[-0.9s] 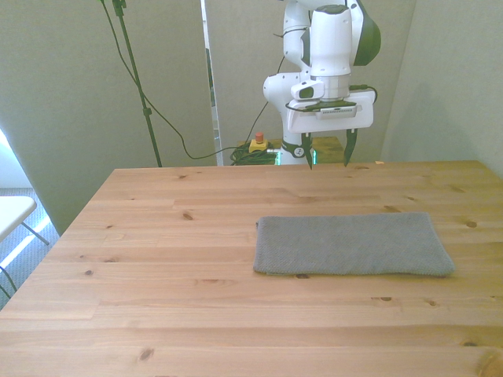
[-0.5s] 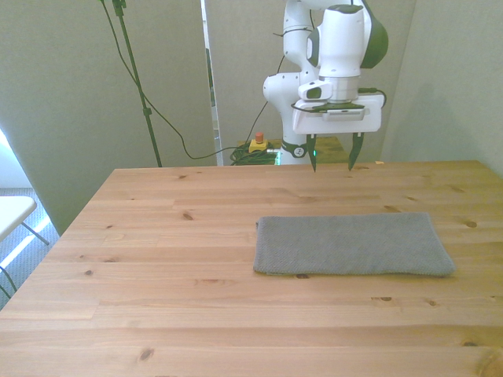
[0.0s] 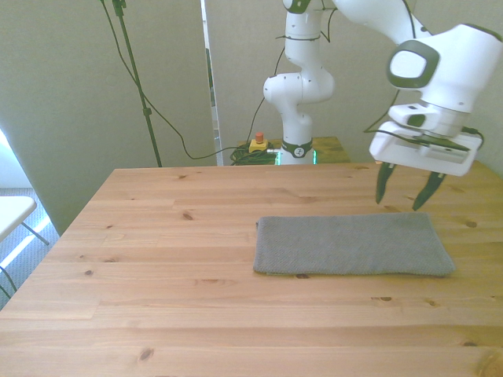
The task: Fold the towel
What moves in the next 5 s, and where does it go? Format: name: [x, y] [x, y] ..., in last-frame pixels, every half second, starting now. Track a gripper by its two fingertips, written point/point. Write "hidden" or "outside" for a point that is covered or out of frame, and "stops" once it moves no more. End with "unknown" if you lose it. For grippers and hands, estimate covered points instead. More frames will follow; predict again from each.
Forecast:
gray towel: [351, 244] [351, 244] [351, 244] [351, 244] [351, 244] [351, 244] [343, 243] [325, 236] [301, 233] [291, 235] [281, 240]
gripper: [387, 202]/[420, 208] [427, 227]/[458, 239] [432, 231]/[462, 244] [418, 232]/[447, 247] [413, 235]/[441, 249] [415, 241]/[429, 248] [406, 239]/[413, 243] [374, 196]/[375, 196] [312, 187]/[312, 187] [281, 202]/[281, 202] [261, 218]/[261, 218]

